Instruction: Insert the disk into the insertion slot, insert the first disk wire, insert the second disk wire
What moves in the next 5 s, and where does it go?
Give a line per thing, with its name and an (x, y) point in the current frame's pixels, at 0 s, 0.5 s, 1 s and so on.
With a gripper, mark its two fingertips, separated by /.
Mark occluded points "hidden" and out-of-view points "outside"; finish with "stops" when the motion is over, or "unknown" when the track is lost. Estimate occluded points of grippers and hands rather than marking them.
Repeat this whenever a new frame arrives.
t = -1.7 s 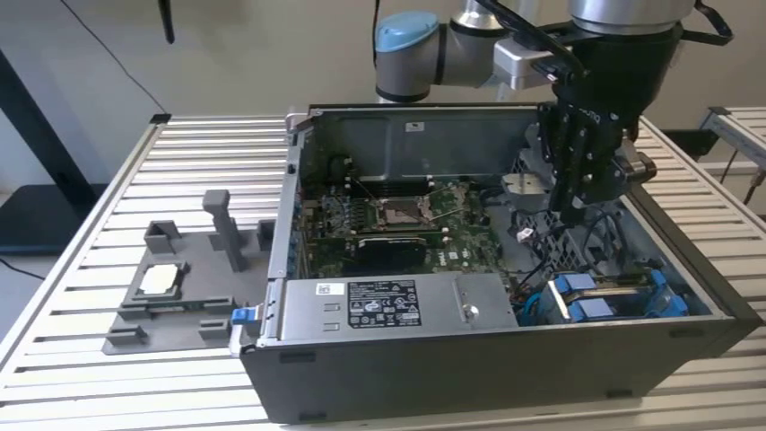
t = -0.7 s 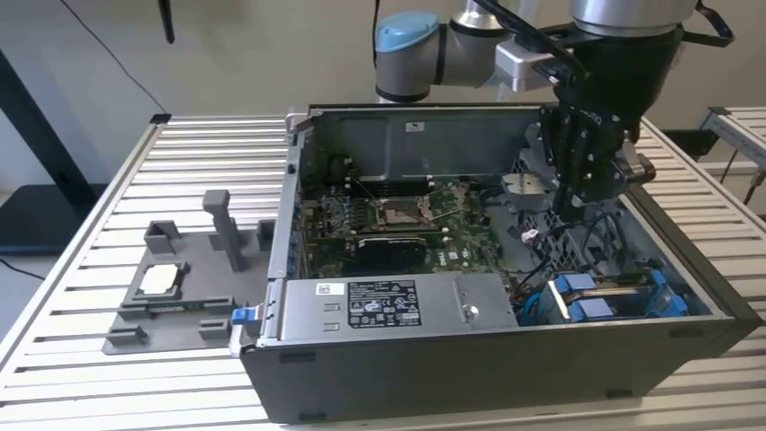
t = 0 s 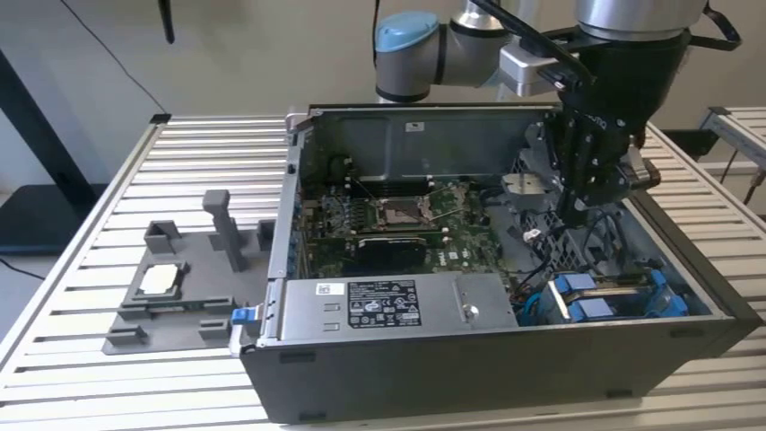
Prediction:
black disk cable: (547, 239) (550, 240) (553, 242) (555, 243) (557, 244) (559, 245) stops
gripper: (568, 216)/(572, 220) (574, 220)/(577, 224) (579, 224)/(582, 228) (582, 229)/(585, 233) (584, 235)/(587, 239) (586, 242)/(589, 246) (589, 246)/(593, 250) (592, 245)/(595, 249) (593, 243)/(596, 248) (594, 246)/(597, 251) (597, 251)/(600, 256)

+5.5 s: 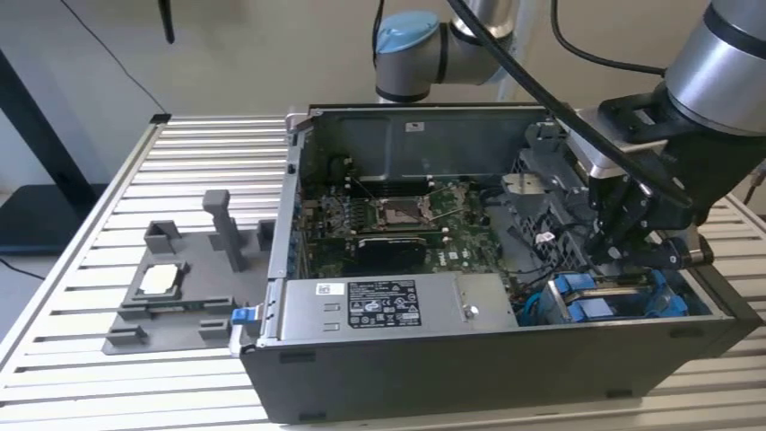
gripper: (597, 251)/(600, 256) (600, 252)/(603, 256) (606, 257)/(609, 261) (606, 259)/(609, 264) (605, 261)/(607, 265) (605, 259)/(607, 264) (604, 257)/(606, 262) (605, 260)/(607, 265) (607, 262)/(609, 267) (610, 264)/(612, 269) (613, 265)/(615, 270)

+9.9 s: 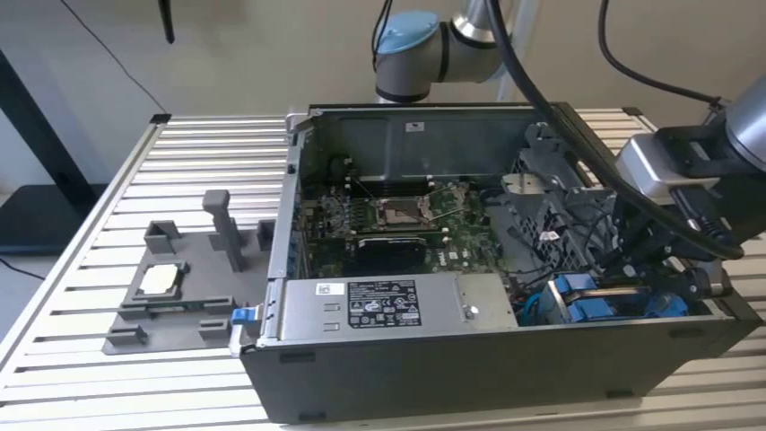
gripper: (610, 266)/(612, 271) (609, 266)/(611, 271) (609, 266)/(611, 271) (608, 267)/(610, 272) (607, 269)/(610, 273) (607, 269)/(609, 273) (606, 264)/(612, 275) (613, 254)/(619, 266) (617, 248)/(623, 260) (621, 243)/(627, 255) (626, 251)/(627, 253)

